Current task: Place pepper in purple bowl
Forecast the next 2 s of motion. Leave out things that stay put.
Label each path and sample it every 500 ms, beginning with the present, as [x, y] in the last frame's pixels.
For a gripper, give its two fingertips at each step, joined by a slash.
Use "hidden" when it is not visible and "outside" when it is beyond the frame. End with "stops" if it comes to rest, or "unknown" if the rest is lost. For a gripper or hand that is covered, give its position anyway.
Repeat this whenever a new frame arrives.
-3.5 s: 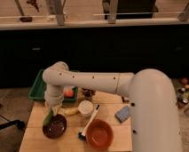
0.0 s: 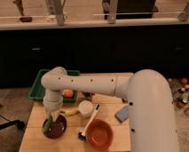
robot's right gripper: [53, 122]/[47, 120] [54, 123]/[47, 120] [54, 122]/[47, 120] [52, 122]/[50, 121] [57, 125]/[46, 120]

